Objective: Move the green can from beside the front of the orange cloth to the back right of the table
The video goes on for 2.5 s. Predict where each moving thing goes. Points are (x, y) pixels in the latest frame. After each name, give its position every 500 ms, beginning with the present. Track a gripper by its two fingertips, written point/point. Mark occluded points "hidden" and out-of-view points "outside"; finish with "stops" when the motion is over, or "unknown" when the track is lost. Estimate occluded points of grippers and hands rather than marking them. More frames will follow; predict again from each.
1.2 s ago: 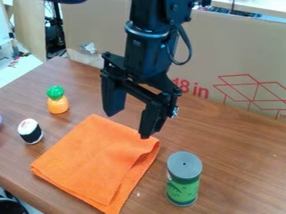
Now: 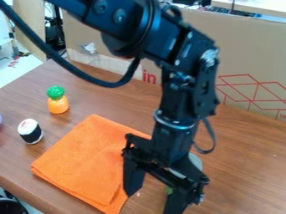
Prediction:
green can: (184, 179) (191, 171) (206, 151) (214, 126) (215, 120) (215, 120)
black robot gripper: (130, 195)/(169, 212) (143, 189)/(178, 207) (171, 164)/(203, 183) (184, 135)/(213, 150) (175, 127)/(204, 141) (141, 125)/(174, 141)

